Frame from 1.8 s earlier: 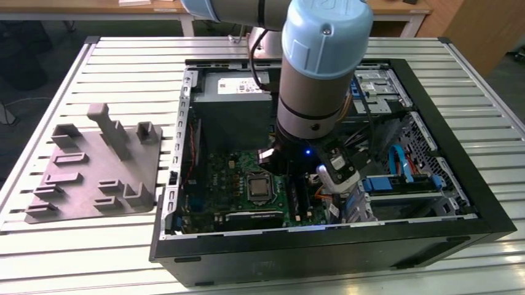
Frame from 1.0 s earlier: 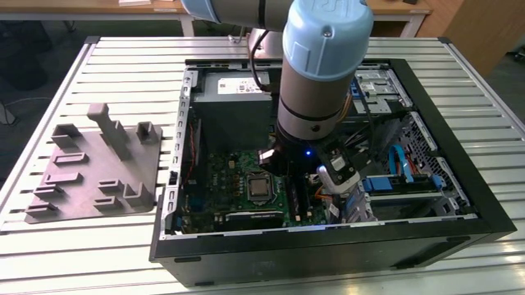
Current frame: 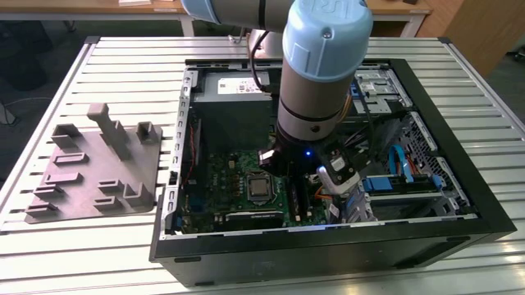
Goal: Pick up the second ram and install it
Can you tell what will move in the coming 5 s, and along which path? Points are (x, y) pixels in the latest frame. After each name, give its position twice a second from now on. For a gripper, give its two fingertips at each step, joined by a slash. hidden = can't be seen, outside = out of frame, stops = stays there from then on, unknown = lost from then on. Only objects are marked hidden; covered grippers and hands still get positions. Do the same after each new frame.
gripper: (296, 182)/(294, 182) (296, 183)/(294, 183) (296, 183)/(294, 183) (296, 183)/(294, 184) (296, 183)/(294, 184) (297, 183)/(293, 184) (299, 181)/(293, 182) (300, 175)/(294, 176) (299, 170)/(297, 170) stops

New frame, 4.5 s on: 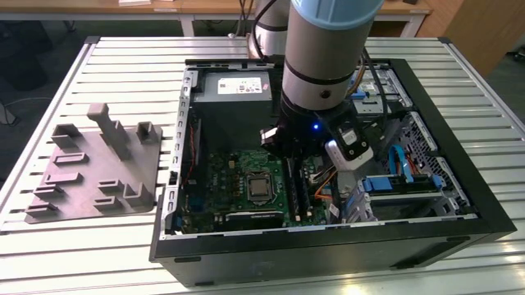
gripper: (298, 167)/(298, 167) (298, 167)/(298, 167) (298, 167)/(298, 167) (298, 167)/(298, 167) (297, 165)/(297, 165) (295, 161)/(295, 161) (293, 161)/(293, 161) stops

